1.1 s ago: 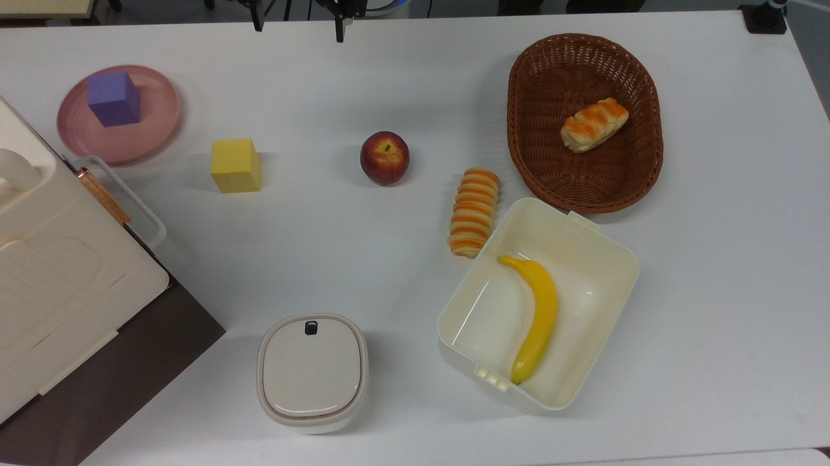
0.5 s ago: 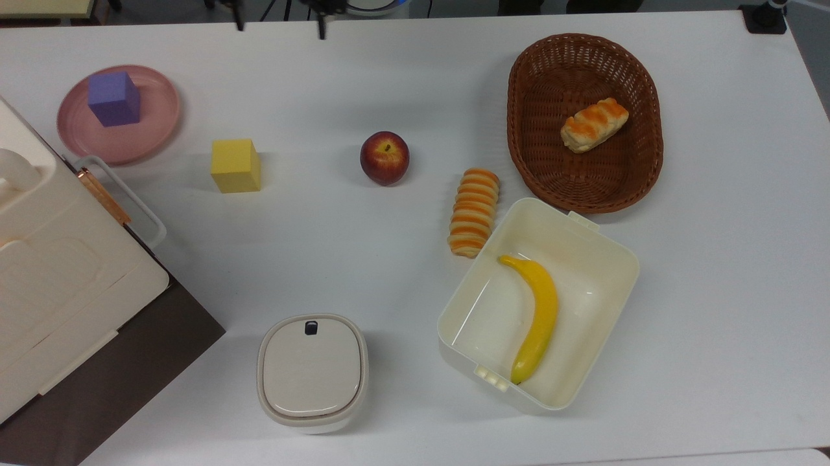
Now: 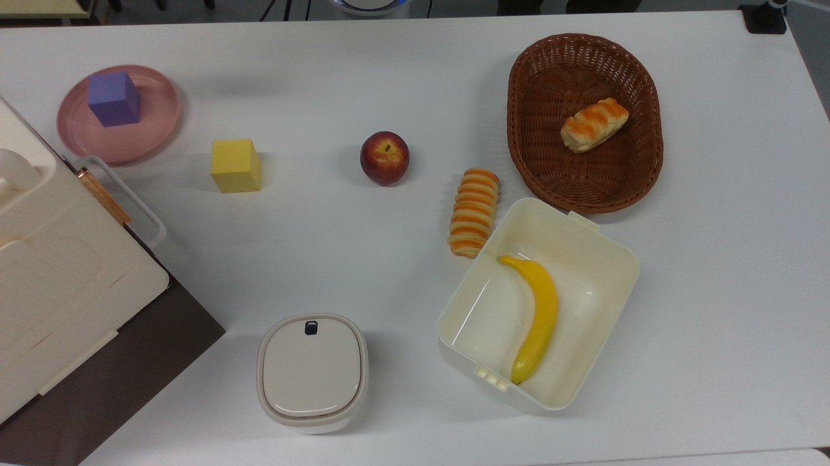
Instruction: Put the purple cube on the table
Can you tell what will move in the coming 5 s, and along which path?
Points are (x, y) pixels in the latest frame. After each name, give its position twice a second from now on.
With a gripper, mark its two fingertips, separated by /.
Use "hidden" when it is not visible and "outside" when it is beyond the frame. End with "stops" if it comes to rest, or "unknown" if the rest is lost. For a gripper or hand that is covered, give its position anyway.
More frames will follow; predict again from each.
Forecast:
purple cube: (114, 98) (114, 98) (114, 98) (111, 100) (103, 103) (95, 104) stops
gripper: (94, 5)/(165, 6) (75, 54)/(132, 46) (79, 84)/(132, 78) (87, 89)/(129, 84) (82, 86)/(121, 80) (167, 117)/(213, 111) (187, 126)/(244, 120) (96, 86)/(157, 85) (64, 80)/(113, 96) (54, 78)/(97, 100) (59, 82)/(104, 103)

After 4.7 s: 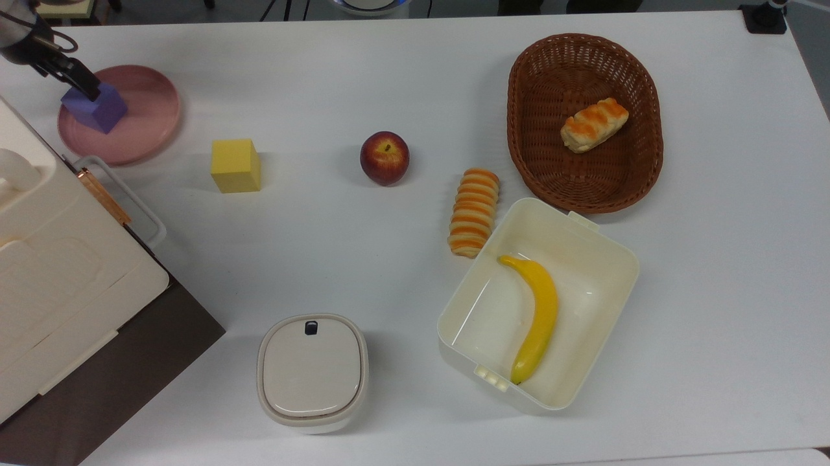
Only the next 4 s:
purple cube: (95, 104) (95, 104) (95, 104) (97, 105) (129, 117) (192, 133) (285, 170) (340, 181) (348, 183)
gripper: (49, 73)/(94, 96) (62, 85)/(107, 106) (59, 86)/(105, 107) (81, 98)/(119, 113) (101, 112)/(132, 119) (194, 137)/(230, 142) (241, 142)/(292, 146) (272, 129)/(337, 135) (282, 75)/(354, 85)

